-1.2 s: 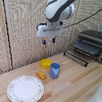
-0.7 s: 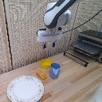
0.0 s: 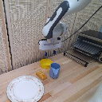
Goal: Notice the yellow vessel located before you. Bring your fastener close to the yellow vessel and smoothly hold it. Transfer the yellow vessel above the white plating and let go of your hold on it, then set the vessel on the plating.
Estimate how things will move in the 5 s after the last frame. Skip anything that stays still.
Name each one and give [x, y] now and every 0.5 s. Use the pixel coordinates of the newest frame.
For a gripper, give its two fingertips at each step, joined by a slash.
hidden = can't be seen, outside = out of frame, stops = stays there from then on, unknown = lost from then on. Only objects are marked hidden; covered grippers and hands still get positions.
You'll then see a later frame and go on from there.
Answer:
yellow bowl: [46, 64] [46, 64] [46, 64] [45, 62] [45, 58] [44, 53] [43, 47] [36, 44] [28, 46] [23, 55] [22, 67]
gripper: [55, 54]/[47, 55] [55, 59]/[48, 61] [55, 63]/[48, 64] [53, 63]/[50, 64] [50, 60]/[50, 60] [50, 53]/[50, 53] [48, 46]/[47, 47] [41, 43]/[41, 43] [35, 42]/[35, 42] [29, 52]/[29, 52] [29, 63]/[29, 63]

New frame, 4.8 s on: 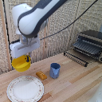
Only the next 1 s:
yellow bowl: [21, 63] [23, 74] [25, 85]
gripper: [29, 59]/[29, 59] [30, 70]/[30, 70] [32, 81]/[32, 81]

